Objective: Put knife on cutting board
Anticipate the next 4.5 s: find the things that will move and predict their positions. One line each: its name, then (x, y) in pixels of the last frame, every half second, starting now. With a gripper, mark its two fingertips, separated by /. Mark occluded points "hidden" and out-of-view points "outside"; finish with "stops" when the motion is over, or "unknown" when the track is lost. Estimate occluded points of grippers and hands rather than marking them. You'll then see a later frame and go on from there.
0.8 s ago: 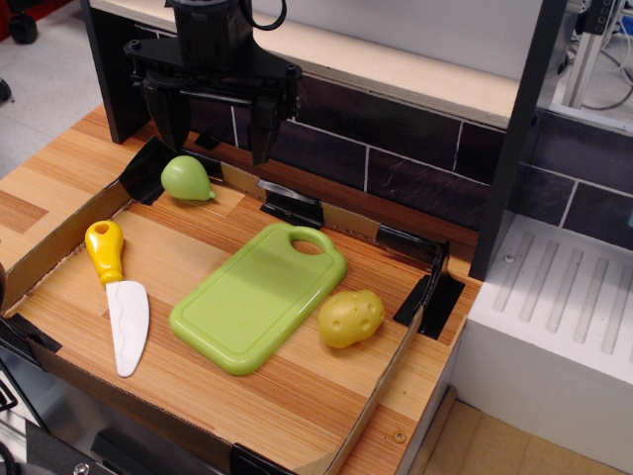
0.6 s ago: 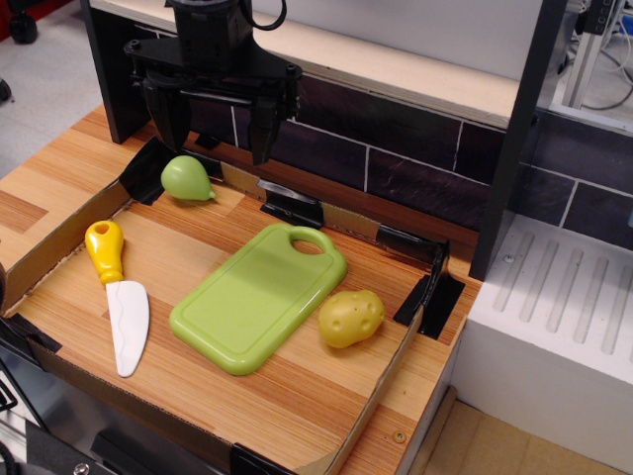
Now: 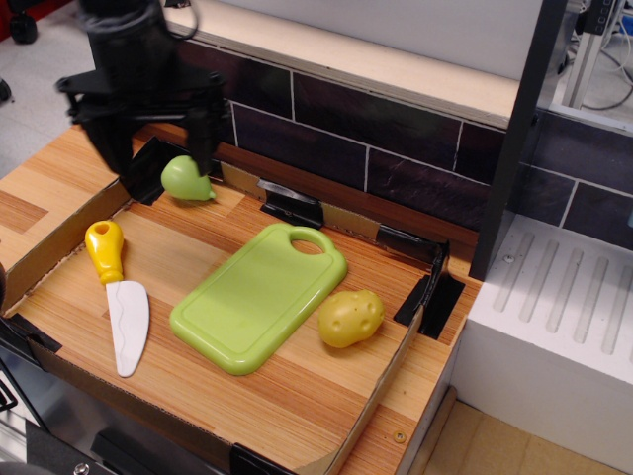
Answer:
toy knife with yellow handle: (119, 295) (119, 295) (119, 295) (119, 295) (124, 292) (131, 287) (155, 282) (205, 275) (241, 273) (255, 277)
black robot gripper: (123, 174)/(204, 175) (86, 188)/(166, 177) (78, 219)/(157, 205) (71, 249)/(148, 233) (83, 252)/(152, 241) (101, 249)/(159, 244) (137, 242)/(187, 244) (199, 233)/(247, 241) (235, 232)/(282, 241) (243, 236)/(297, 247)

